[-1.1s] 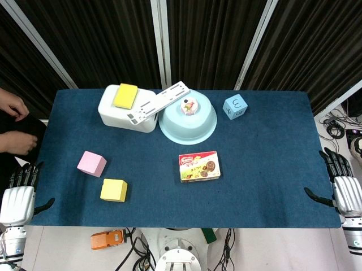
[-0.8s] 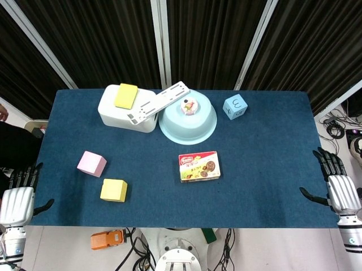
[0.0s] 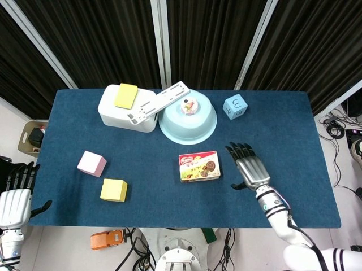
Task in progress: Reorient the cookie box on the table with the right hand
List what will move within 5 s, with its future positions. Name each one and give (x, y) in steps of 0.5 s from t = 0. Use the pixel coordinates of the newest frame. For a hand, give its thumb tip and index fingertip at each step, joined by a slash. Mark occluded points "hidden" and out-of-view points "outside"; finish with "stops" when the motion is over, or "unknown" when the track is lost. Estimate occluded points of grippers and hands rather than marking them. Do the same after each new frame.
red and yellow cookie box: (199, 167) (199, 167) (199, 167) (198, 165) (200, 159) (208, 157) (214, 160) stops
right robot hand: (231, 185)/(226, 147) (198, 183)/(190, 148) (191, 181)/(183, 148) (189, 179)/(182, 150) (192, 172)/(191, 141) (202, 168)/(203, 135) (210, 172)/(211, 139) (219, 178)/(221, 139) (226, 182)/(226, 139) (222, 180)/(217, 136) (208, 179)/(200, 140)

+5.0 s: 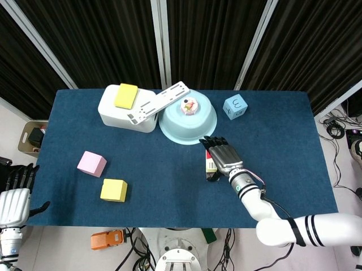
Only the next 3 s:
red and yellow cookie box: (213, 163) (211, 162) (205, 159) (200, 158) (202, 162) (205, 167) (205, 167)
left robot hand: (49, 202)/(38, 166) (48, 203)/(38, 167) (50, 203)/(40, 166) (53, 202)/(44, 166) (55, 202)/(46, 165) (56, 200)/(47, 164) (57, 198)/(48, 162)
right robot hand: (208, 179)/(200, 140) (207, 173)/(202, 144) (203, 168)/(202, 146) (205, 169)/(203, 146) (209, 174)/(208, 147) (224, 180)/(223, 145) (253, 176)/(255, 138)

